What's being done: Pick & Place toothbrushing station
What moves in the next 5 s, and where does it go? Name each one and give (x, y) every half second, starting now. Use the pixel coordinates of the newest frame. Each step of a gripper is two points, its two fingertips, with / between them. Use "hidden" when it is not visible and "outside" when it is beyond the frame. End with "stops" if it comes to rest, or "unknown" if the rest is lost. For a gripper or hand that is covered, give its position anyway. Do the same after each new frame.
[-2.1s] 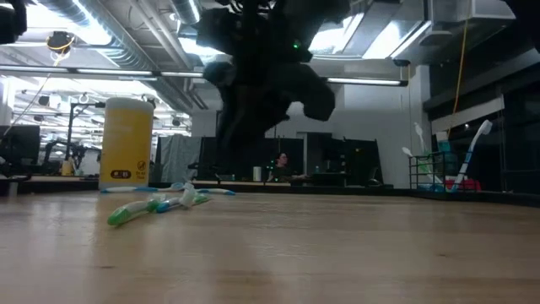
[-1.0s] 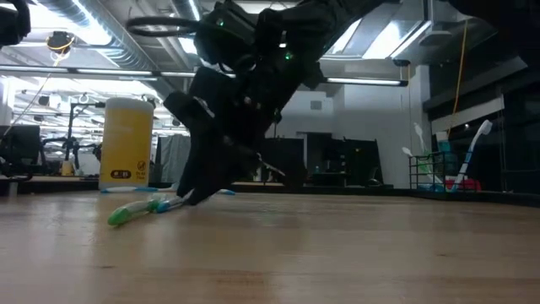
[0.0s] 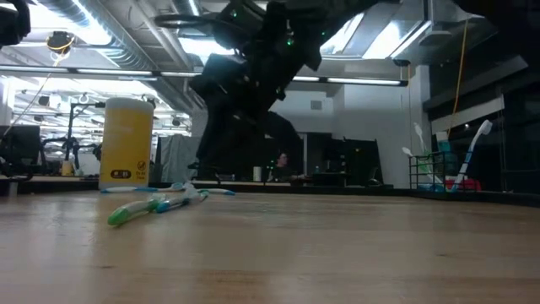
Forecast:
green and white toothbrush: (196, 196) (196, 196) (206, 195) (219, 194) (229, 189) (227, 127) (266, 81) (326, 58) (367, 66) (392, 93) (406, 116)
robot's right gripper: (205, 161)/(199, 155) (206, 181)/(200, 175) (196, 185)/(190, 179) (192, 197)/(186, 191) (189, 194)/(189, 193) (170, 123)/(170, 123) (230, 61)/(230, 61) (299, 29)/(299, 29) (368, 32)/(368, 32) (388, 56)/(388, 56) (393, 87)/(393, 87)

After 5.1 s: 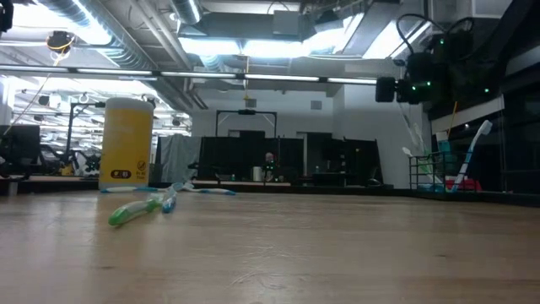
green and white toothbrush: (408, 121) (409, 123) (412, 122) (412, 122) (383, 125) (359, 136) (335, 193) (321, 203) stops
robot's right gripper: (398, 92)/(398, 92) (399, 93)/(399, 93) (402, 84)/(402, 84) (407, 95)/(407, 95) (356, 88)/(356, 88) (314, 94)/(314, 94) (297, 136)/(302, 140) (307, 148)/(314, 154) (270, 181)/(275, 183) (262, 191)/(268, 192) (265, 196)/(266, 196)

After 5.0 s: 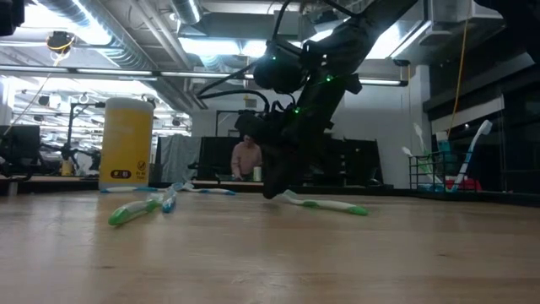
green and white toothbrush: (324, 204) (324, 204) (324, 204) (329, 200) (335, 195) (337, 180) (323, 124) (290, 82) (256, 87) (308, 111) (358, 123)
robot's right gripper: (265, 196)/(266, 196) (255, 148)/(261, 151) (281, 169)/(301, 173) (274, 185)/(294, 189) (272, 202)/(289, 205) (270, 202)/(271, 202) (260, 77)/(260, 77) (315, 77)/(315, 77) (235, 31)/(235, 31) (284, 82)/(284, 82) (342, 97)/(342, 97)

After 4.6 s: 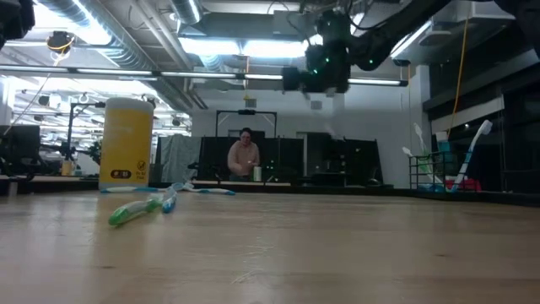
green and white toothbrush: (319, 116) (368, 125) (404, 119) (409, 128) (413, 146) (414, 156) stops
robot's left gripper: outside outside outside outside outside outside outside outside outside outside (173, 35)/(179, 25)
robot's right gripper: (300, 89)/(300, 89) (353, 96)/(353, 96) (394, 85)/(394, 85) (403, 95)/(403, 95) (397, 116)/(397, 116) (396, 123)/(398, 123) (381, 101)/(391, 101) (289, 86)/(294, 90) (220, 127)/(227, 134) (263, 68)/(270, 75) outside

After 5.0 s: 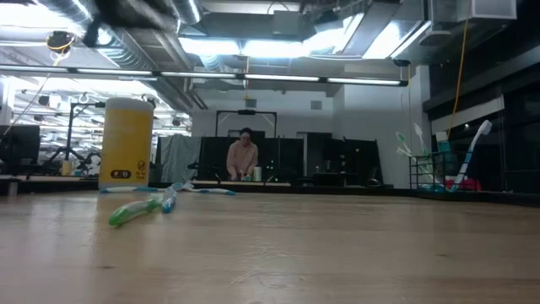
blue and white toothbrush: (208, 191) (208, 191) (208, 191) (208, 191) (208, 191) (208, 191) (218, 191) (240, 150) (252, 89) hidden hidden
robot's left gripper: (173, 35)/(179, 25) (213, 100)/(220, 95) (224, 139)/(232, 139) (207, 142)/(216, 142) (208, 168)/(217, 169) (216, 184)/(223, 184) (221, 190)/(226, 190) (232, 173)/(233, 173) (260, 2)/(261, 1) outside outside

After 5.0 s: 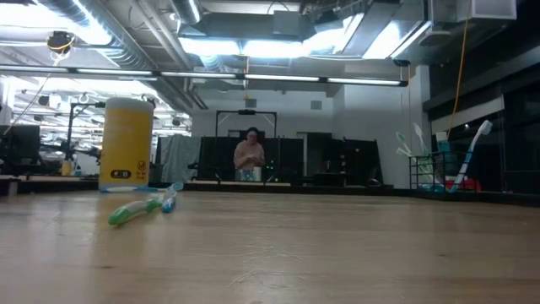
blue and white toothbrush: hidden hidden hidden (276, 4) (352, 36) (419, 67) (453, 88) (466, 102) (467, 121) (464, 153) (463, 154)
robot's right gripper: outside outside outside outside (337, 2)/(338, 3) (424, 34)/(426, 34) (455, 54)/(457, 54) (467, 65)/(470, 65) (469, 85)/(471, 85) (459, 93)/(472, 92) (399, 72)/(408, 76)

